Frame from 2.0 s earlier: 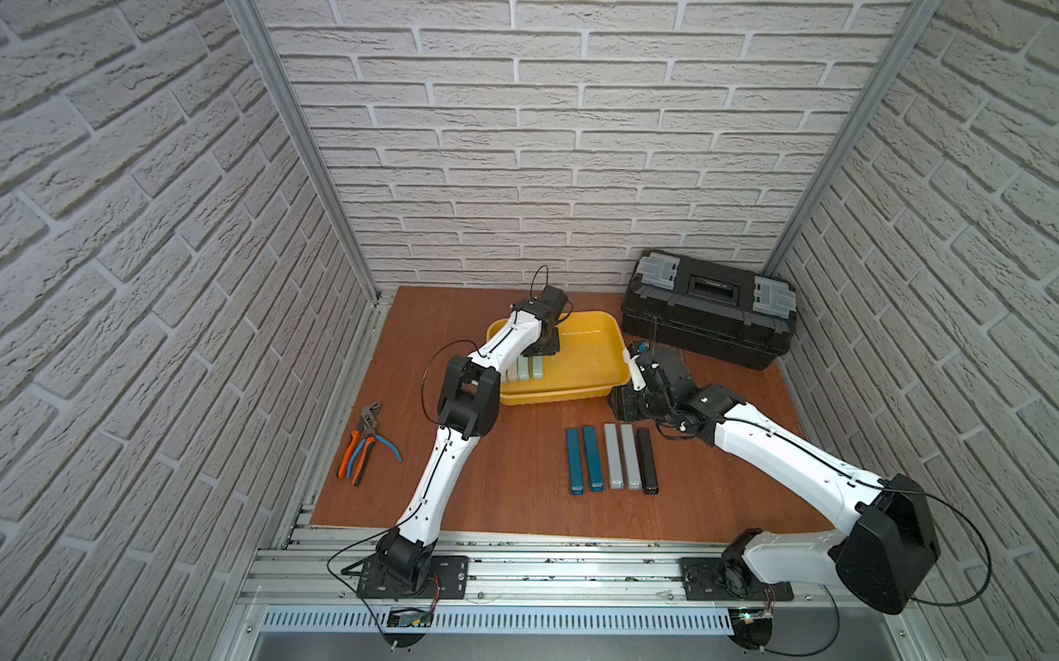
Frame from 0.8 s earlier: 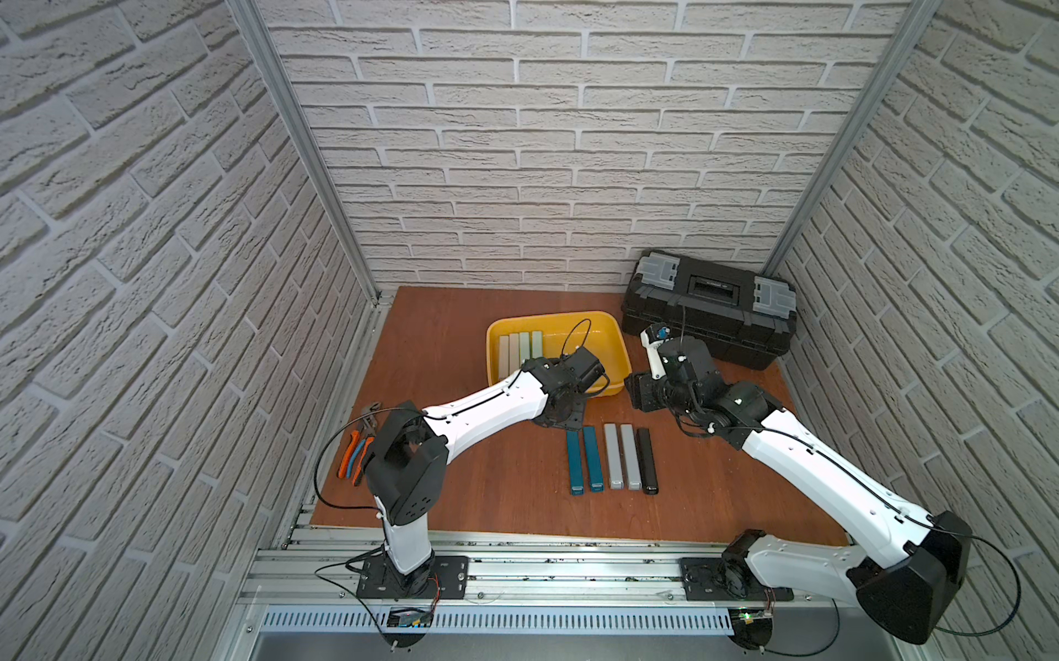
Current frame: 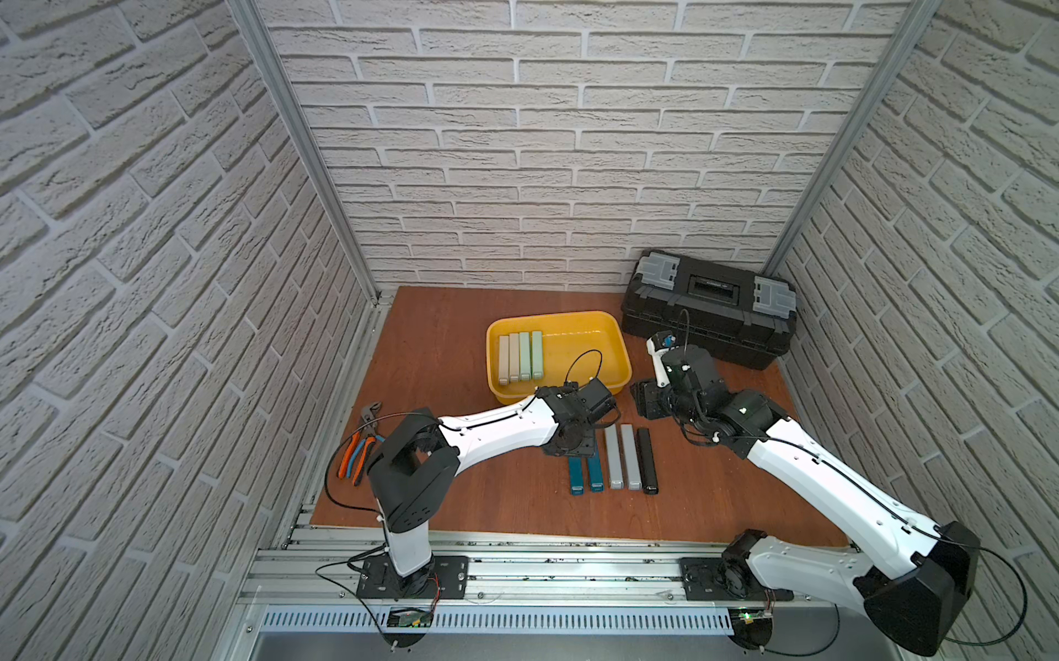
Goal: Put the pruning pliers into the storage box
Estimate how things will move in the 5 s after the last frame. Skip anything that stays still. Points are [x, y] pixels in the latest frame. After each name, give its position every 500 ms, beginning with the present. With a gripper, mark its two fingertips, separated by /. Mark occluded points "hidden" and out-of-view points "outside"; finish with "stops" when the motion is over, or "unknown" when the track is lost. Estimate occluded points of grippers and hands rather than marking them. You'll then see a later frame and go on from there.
teal bar: [574, 459] [574, 459] [574, 459] [570, 459] [565, 447] [564, 391] [559, 350] [556, 345] [553, 349] stops
robot's left gripper: [561, 445]/[586, 443] [560, 450]/[584, 448] [559, 456]/[581, 454] [566, 456]/[577, 455] [559, 447]/[571, 446] [559, 373]/[570, 371] [557, 336]/[567, 334] [552, 342]/[561, 341] stops

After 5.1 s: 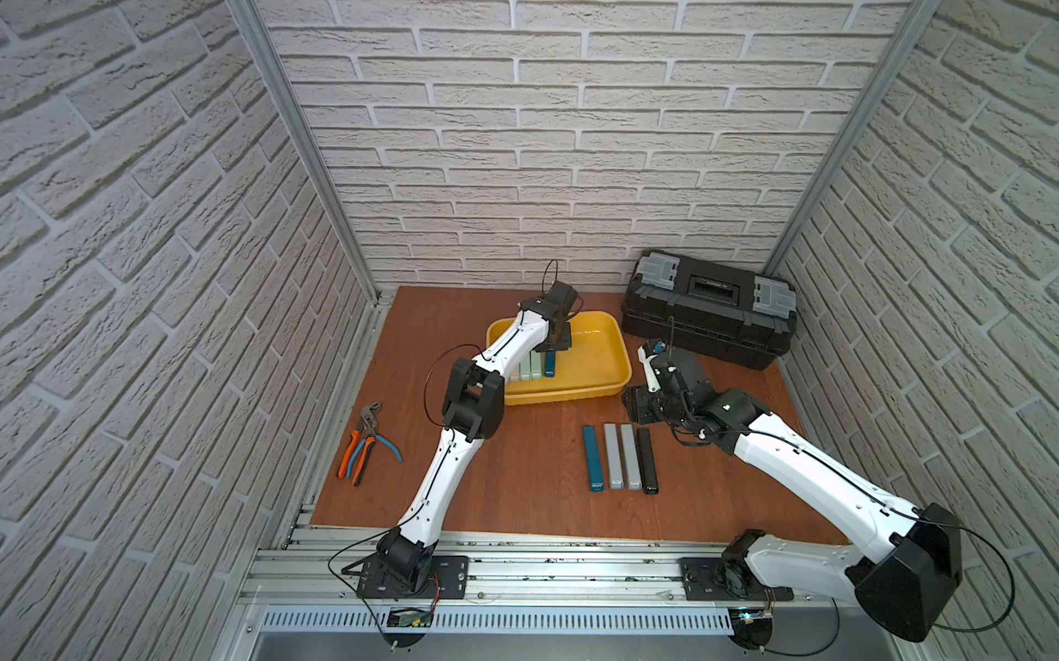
robot's left gripper: [547, 345]/[560, 342] [551, 318]/[569, 315] [547, 363]/[568, 362] [544, 413]/[568, 413] [544, 439]/[568, 437] [543, 442]/[566, 439] [506, 442]/[529, 434] [489, 445]/[513, 436] [481, 444]/[504, 434] stops
robot's right gripper: [623, 398]/[649, 394] [625, 393]/[651, 388] [615, 377]/[641, 371] [618, 377]/[644, 371] [638, 404]/[665, 400] [649, 435]/[676, 434] [606, 446]/[630, 440] [581, 452]/[601, 446] [577, 451]/[598, 445] [581, 457]/[601, 450] [580, 461]/[599, 455]

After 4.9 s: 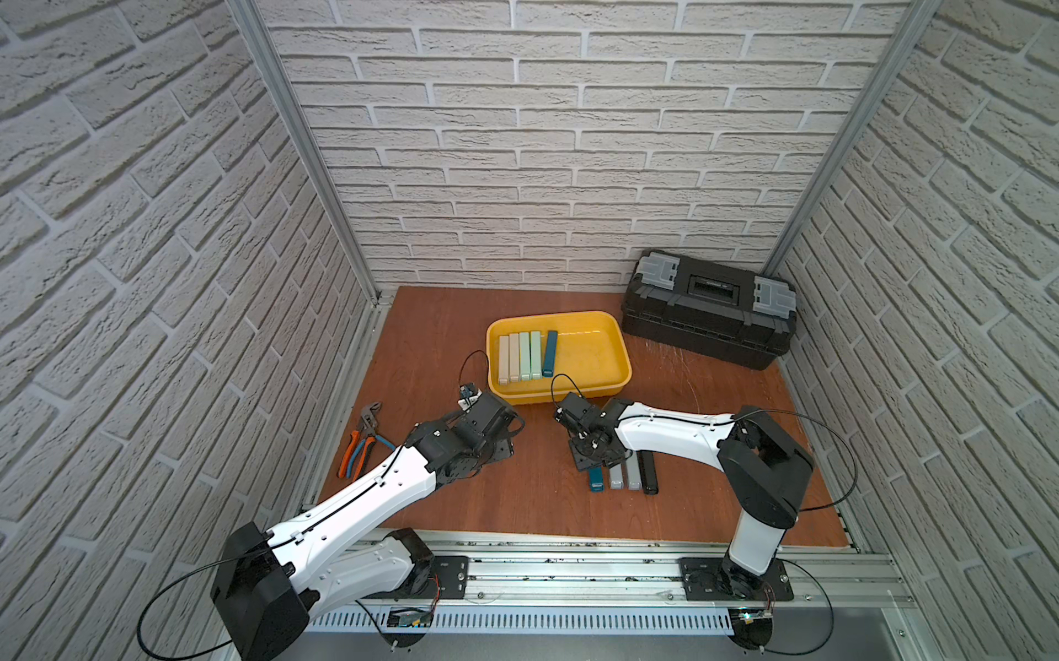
teal bar: [592, 458] [591, 458] [585, 458] [580, 444] [574, 409] [569, 375] [566, 353] stops
robot's left gripper: [481, 444]/[504, 434] [476, 444]/[500, 434] [468, 443]/[492, 432] [463, 440]/[486, 429] [462, 439]/[486, 428] [463, 434]/[486, 422] [461, 434]/[484, 422] stops
robot's right gripper: [580, 460]/[600, 454] [577, 460]/[593, 455] [576, 457]/[586, 454] [567, 442]/[577, 439] [547, 354]/[558, 352] [560, 350]/[570, 349] [566, 348]/[575, 348] [563, 344]/[572, 344] [559, 346]/[567, 346] stops

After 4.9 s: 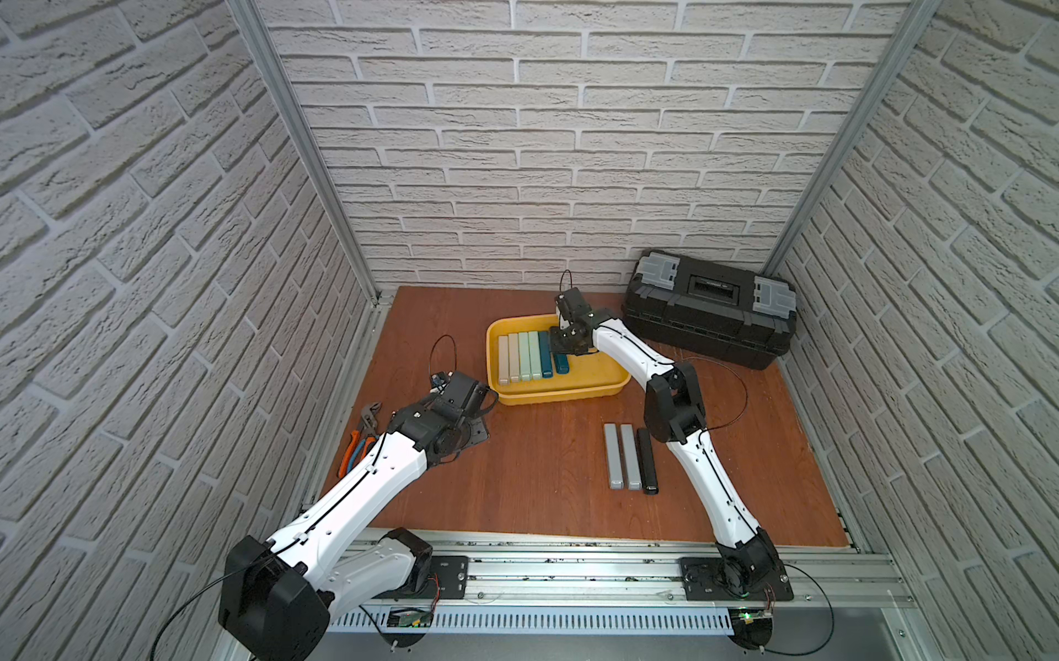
robot's left gripper: [454, 435]/[477, 422] [455, 435]/[478, 422] [457, 432]/[480, 420] [469, 425]/[492, 413] [486, 415]/[509, 405] [493, 426]/[517, 418] [487, 425]/[511, 416] stops
robot's right gripper: [552, 347]/[560, 347] [551, 346]/[561, 347] [552, 336]/[564, 337] [575, 320]/[597, 318] [606, 384]/[631, 378] [610, 442]/[629, 436] [601, 459]/[620, 454] [602, 466]/[621, 460] [601, 468]/[620, 463] [590, 457]/[609, 452] [586, 448]/[602, 445]

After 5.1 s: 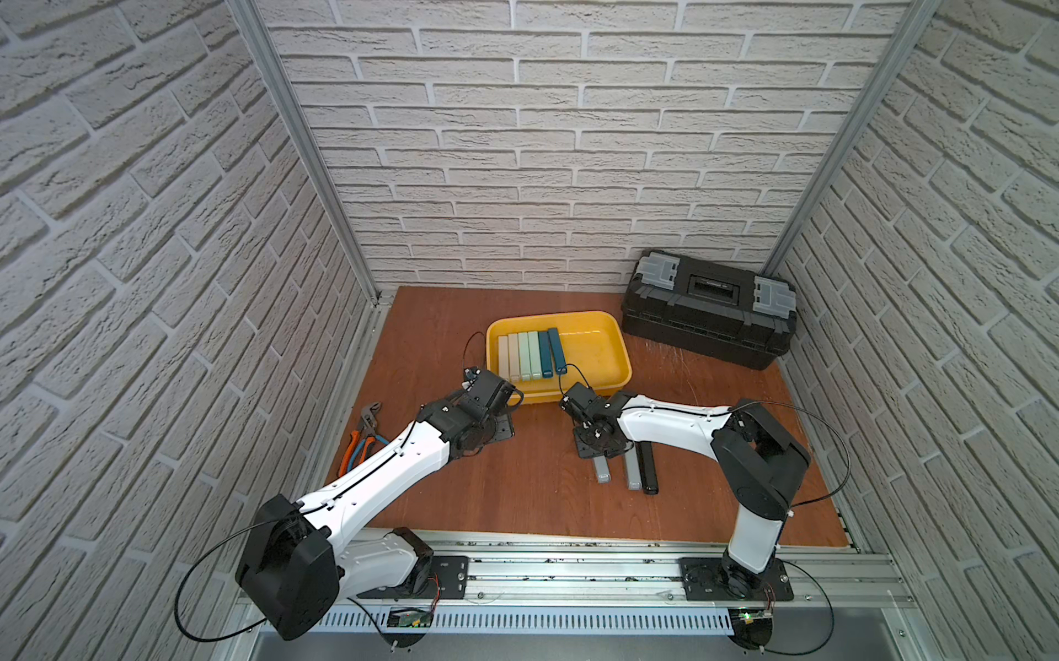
grey bar: [597, 449] [597, 444] [587, 408] [571, 352] [577, 344] [579, 346] [574, 347] stops
robot's right gripper: [587, 448]/[600, 445] [590, 448]/[600, 445] [572, 393]/[582, 391] [561, 341]/[571, 339] [571, 340]/[580, 339] [571, 341]/[580, 341] [567, 342]/[575, 342] [562, 345]/[570, 345] [561, 345]/[571, 345] [559, 328]/[571, 328] [576, 323]/[596, 320]

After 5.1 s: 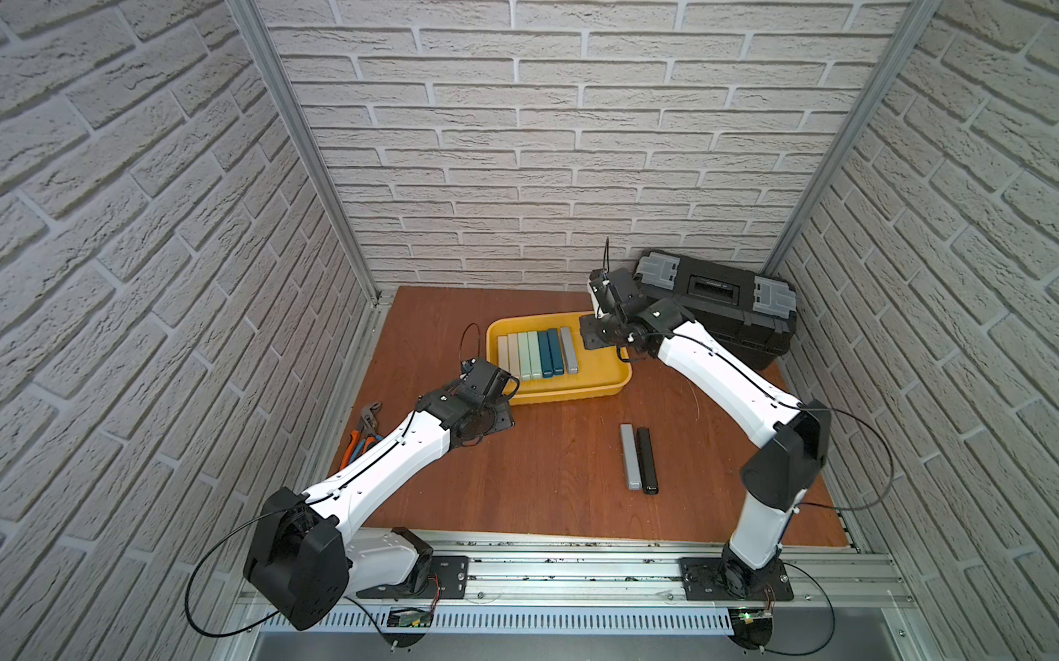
grey bar: [630, 456] [630, 456] [630, 456] [630, 456] [630, 456] [628, 456] [622, 455] [610, 444] [595, 417] [578, 359] [574, 342]
robot's right gripper: [583, 332]/[604, 328] [616, 425]/[636, 420] [624, 449]/[645, 447] [617, 450]/[638, 449] [616, 453]/[636, 452] [615, 451]/[635, 450] [607, 451]/[625, 450] [603, 449]/[613, 448] [590, 421]/[601, 420] [570, 338]/[580, 337] [572, 331]/[581, 330]

